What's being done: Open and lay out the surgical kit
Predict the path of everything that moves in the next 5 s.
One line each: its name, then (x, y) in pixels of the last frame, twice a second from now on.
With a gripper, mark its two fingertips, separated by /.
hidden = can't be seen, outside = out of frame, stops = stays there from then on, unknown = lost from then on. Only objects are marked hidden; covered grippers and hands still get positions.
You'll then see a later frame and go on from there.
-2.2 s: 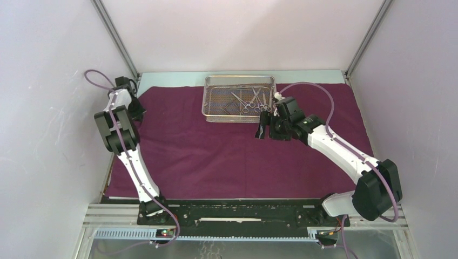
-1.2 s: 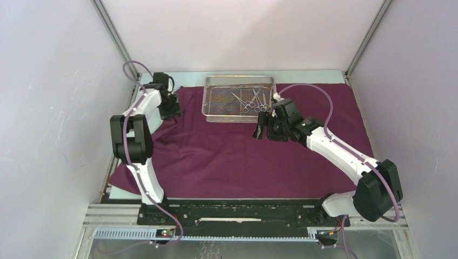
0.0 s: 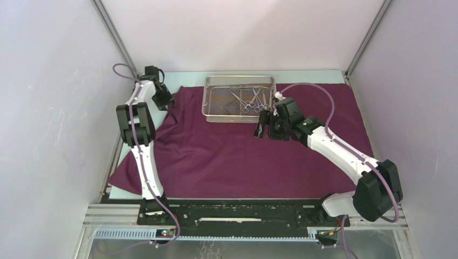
robot's left gripper: (168, 110)/(174, 106) (161, 105)/(161, 105) (130, 92)/(130, 92) (119, 94)/(134, 87) (140, 116)/(155, 106) (140, 129)/(153, 119) (128, 137)/(142, 126) (141, 118)/(154, 107) (135, 128)/(145, 117) (130, 128)/(142, 116) (135, 106)/(148, 93)
robot's right gripper: (255, 135)/(271, 137) (256, 134)/(272, 136) (256, 137)/(272, 138) (256, 138)/(272, 139) (254, 139)/(270, 140) (253, 141)/(269, 142) (255, 139)/(272, 140) (256, 139)/(273, 139) (256, 138)/(273, 139) (258, 137)/(274, 138) (264, 132)/(280, 135)

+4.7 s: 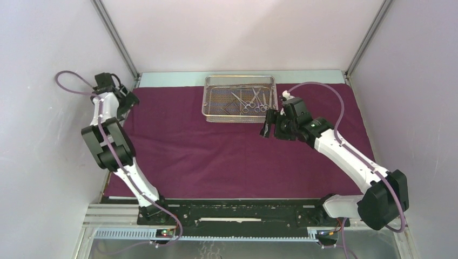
robot's left gripper: (125, 118)/(137, 105) (160, 123)/(173, 112) (155, 149)/(164, 135) (139, 156)/(146, 140) (137, 169)/(144, 152) (129, 181)/(134, 165) (130, 181)/(136, 163) (157, 154)/(172, 142) (172, 149)/(188, 141) (174, 153)/(190, 145) (173, 154)/(189, 146)
robot's right gripper: (261, 134)/(278, 136) (263, 133)/(279, 136) (262, 143)/(278, 146) (262, 154)/(278, 157) (266, 160)/(281, 166) (278, 169)/(292, 179) (266, 163)/(283, 166) (244, 181)/(255, 178) (244, 181)/(244, 181) stops

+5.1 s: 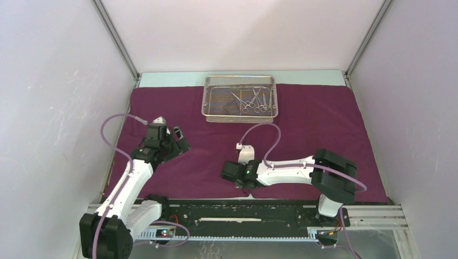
robot's left gripper: (173, 154)/(189, 146) (172, 155)/(188, 147) (172, 157)/(188, 147) (165, 160)/(174, 144) (155, 159)/(161, 142) (148, 163)/(157, 146) (156, 156)/(170, 143) (164, 150)/(180, 140) (170, 149)/(186, 139) stops
robot's right gripper: (243, 183)/(243, 183) (244, 186)/(244, 186) (245, 185)/(260, 186) (274, 151)/(290, 160) (295, 137)/(306, 149) (329, 136)/(337, 150) (344, 145)/(345, 147) (346, 138)/(353, 150) (349, 139)/(354, 146) (349, 139)/(349, 139) (339, 126)/(345, 131)

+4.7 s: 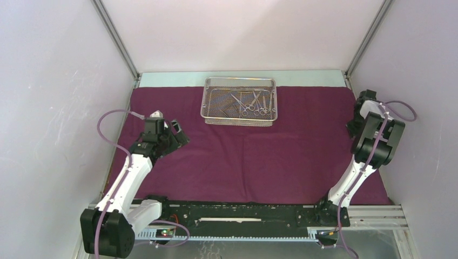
maroon cloth drape: (245, 147) (245, 147) (251, 148) (257, 149) (257, 149) (256, 149) (253, 149) (248, 149) stops
wire mesh tray of surgical instruments: (239, 102) (239, 102) (246, 104) (253, 106) (253, 106) (253, 106) (250, 106) (246, 105) stops
robot's left gripper: (172, 148)/(188, 139) (172, 148)/(188, 139) (174, 149)/(189, 140) (173, 145)/(188, 135) (155, 147)/(169, 135) (155, 154)/(158, 150) (143, 145)/(143, 145) (132, 144)/(132, 144) (125, 139)/(136, 129) (142, 103)/(156, 96) (165, 108)/(168, 107)
robot's right gripper: (353, 139)/(353, 139) (302, 124)/(309, 128) (298, 142)/(306, 146) (309, 139)/(320, 145) (287, 131)/(301, 136) (282, 128)/(296, 133) (288, 135)/(302, 140) (294, 141)/(307, 147) (292, 141)/(305, 147) (287, 136)/(301, 142) (285, 132)/(299, 138)

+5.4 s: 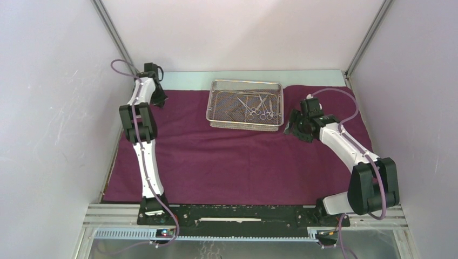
robot's left gripper: (161, 107)/(161, 107) (147, 111)/(162, 103) (153, 110)/(164, 107) (170, 109)/(170, 109) (155, 121)/(169, 111) (158, 115)/(159, 114) (166, 118)/(166, 118) (163, 124)/(176, 116) (172, 119)/(175, 118) (171, 119)/(172, 119) (164, 120)/(176, 118)

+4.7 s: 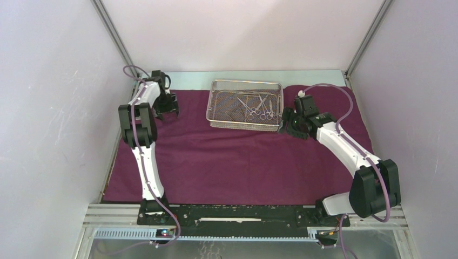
robot's left gripper: (164, 120)/(176, 117) (171, 119)/(172, 119) (171, 119)/(171, 119) (170, 118)/(170, 118) (170, 118)/(170, 118) (169, 117)/(169, 117) (168, 116)/(168, 116) (151, 117)/(156, 114) (144, 112)/(156, 105) (153, 120)/(169, 109) (149, 148)/(157, 132)
robot's right gripper: (278, 132)/(292, 135) (279, 131)/(294, 135) (279, 131)/(294, 135) (279, 131)/(294, 135) (277, 114)/(291, 118) (276, 106)/(280, 107) (274, 102)/(275, 102) (276, 101)/(277, 101) (274, 100)/(287, 102) (280, 95)/(296, 100) (299, 132)/(312, 142)

